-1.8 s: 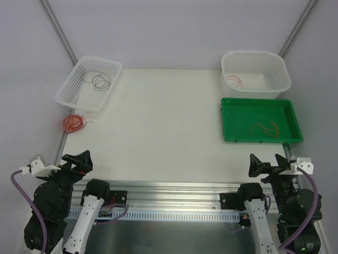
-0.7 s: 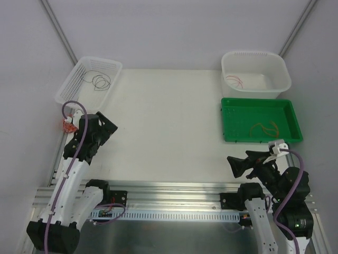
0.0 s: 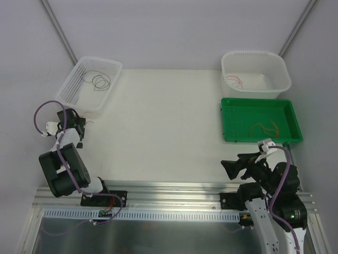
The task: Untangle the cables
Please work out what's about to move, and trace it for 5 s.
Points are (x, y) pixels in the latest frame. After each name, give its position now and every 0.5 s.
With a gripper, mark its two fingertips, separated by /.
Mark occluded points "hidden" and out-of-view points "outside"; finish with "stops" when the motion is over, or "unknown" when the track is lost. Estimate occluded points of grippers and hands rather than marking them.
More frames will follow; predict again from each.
tangled bundle of red, orange and black cables: (73, 123) (76, 122) (79, 121) (106, 129) (138, 135) (157, 140) (158, 143) (157, 145) (159, 142) (166, 146) (167, 150)
robot's left gripper: (79, 142)/(82, 124) (75, 134)/(76, 118) (79, 129)/(79, 128) (99, 139)/(99, 139) (133, 146)/(133, 145) (151, 136)/(152, 136) (152, 146)/(152, 146) (151, 146)/(152, 146) (150, 142)/(151, 143) (144, 137)/(155, 138) (154, 140)/(163, 141)
robot's right gripper: (222, 161)/(238, 155) (220, 163)/(235, 154) (220, 163)/(235, 155) (221, 166)/(236, 158) (210, 160)/(222, 157) (186, 160)/(200, 156) (170, 146)/(178, 145) (160, 145)/(165, 144) (167, 143)/(167, 143) (172, 138)/(172, 138) (168, 136)/(168, 136)

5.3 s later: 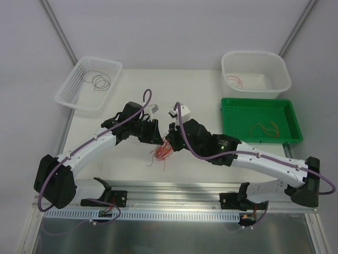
tangled bundle of red, orange and black cables: (164, 150) (163, 147) (162, 143) (159, 139) (152, 144) (158, 145) (162, 142) (168, 138) (174, 135) stops
robot's left gripper: (160, 142)/(163, 143) (162, 140)/(162, 140) (154, 140)/(154, 140) (149, 135)/(150, 135) (149, 138)/(150, 138) (154, 141)/(154, 141) (154, 141)/(154, 141) (144, 135)/(154, 136) (148, 146)/(156, 146) (160, 141)/(166, 142) (164, 141)/(168, 141)
robot's right gripper: (167, 137)/(167, 137) (198, 133)/(198, 133) (212, 135)/(212, 135) (229, 130)/(229, 130) (194, 146)/(206, 142) (162, 146)/(174, 140) (156, 148)/(164, 145) (169, 140)/(169, 140) (175, 142)/(175, 142) (177, 141)/(177, 141) (178, 140)/(178, 140)

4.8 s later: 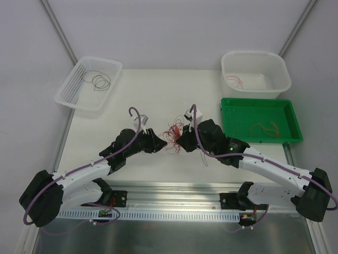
tangled bundle of red, orange and black cables: (175, 134) (176, 133) (176, 134) (190, 133) (195, 138) (196, 141) (190, 143) (180, 148) (173, 153) (171, 151) (166, 147)
robot's left gripper: (163, 142)/(167, 142) (165, 139)/(168, 139) (168, 138)/(170, 138) (164, 139)/(164, 139) (129, 133)/(129, 133) (104, 129)/(104, 129) (112, 150)/(120, 141) (138, 142)/(149, 140) (158, 149)/(168, 152) (165, 145)/(165, 145) (161, 141)/(161, 141)
robot's right gripper: (177, 140)/(177, 140) (178, 139)/(178, 139) (177, 140)/(177, 140) (187, 137)/(187, 137) (207, 138)/(207, 138) (209, 141)/(209, 141) (202, 142)/(202, 142) (186, 149)/(186, 149) (177, 152)/(177, 152) (182, 147)/(186, 143) (178, 143)/(191, 137)

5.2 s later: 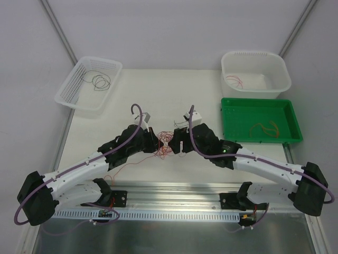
tangled bundle of red, orange and black cables: (164, 144) (164, 143) (177, 141) (181, 141) (181, 140) (182, 139) (183, 145) (184, 142) (182, 143) (178, 149) (178, 150)
robot's left gripper: (162, 143)/(163, 143) (161, 141)/(162, 141) (152, 138)/(156, 138) (155, 146)/(164, 148) (171, 158)/(177, 161) (173, 152)/(174, 152) (143, 128)/(143, 128) (110, 119)/(111, 119) (100, 102)/(101, 102) (145, 134)/(146, 134) (146, 135)/(147, 135)
robot's right gripper: (169, 143)/(181, 139) (172, 142)/(172, 142) (187, 138)/(187, 138) (190, 138)/(190, 138) (189, 137)/(189, 137) (191, 137)/(191, 137) (197, 144)/(197, 144) (200, 143)/(200, 143) (196, 145)/(203, 145) (179, 138)/(189, 135) (172, 152)/(178, 149)

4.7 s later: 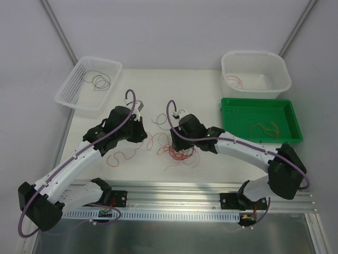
tangled bundle of red, orange and black cables: (178, 150) (178, 151) (191, 141) (199, 135) (192, 140) (177, 146) (174, 145) (167, 135) (157, 138) (158, 141) (166, 135)
robot's left gripper: (146, 135)/(147, 135) (143, 133)/(144, 133) (120, 131)/(121, 131) (111, 139)/(111, 139) (135, 133)/(145, 129) (158, 134)/(168, 136) (167, 138)/(167, 138) (149, 127)/(150, 127) (150, 131)/(150, 131) (154, 133)/(154, 133) (150, 131)/(152, 130)
robot's right gripper: (173, 146)/(181, 142) (175, 151)/(175, 151) (195, 124)/(195, 124) (213, 125)/(213, 125) (191, 129)/(191, 129) (172, 137)/(172, 137) (171, 138)/(171, 138) (198, 135)/(198, 135) (173, 146)/(182, 140) (153, 146)/(161, 140) (171, 132)/(171, 132)

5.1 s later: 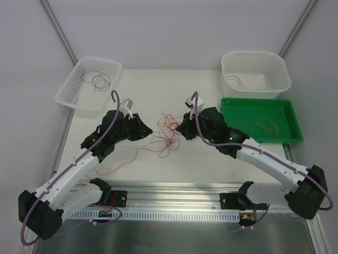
tangled bundle of red, orange and black cables: (168, 133) (181, 130) (182, 130) (184, 130) (188, 131) (186, 136) (179, 140) (179, 141) (179, 144) (176, 146) (176, 146)
robot's left gripper: (148, 131)/(152, 130) (144, 137)/(155, 136) (156, 149)/(166, 153) (161, 154)/(168, 158) (157, 143)/(158, 144) (111, 102)/(111, 102) (105, 86)/(105, 86) (125, 103)/(126, 103) (124, 101)/(125, 101) stops
robot's right gripper: (177, 128)/(177, 128) (187, 126)/(187, 126) (186, 124)/(186, 124) (185, 124)/(185, 124) (194, 127)/(194, 127) (199, 145)/(199, 145) (194, 149)/(200, 148) (175, 127)/(186, 124) (165, 136)/(177, 133) (165, 139)/(173, 137) (155, 135)/(169, 132)

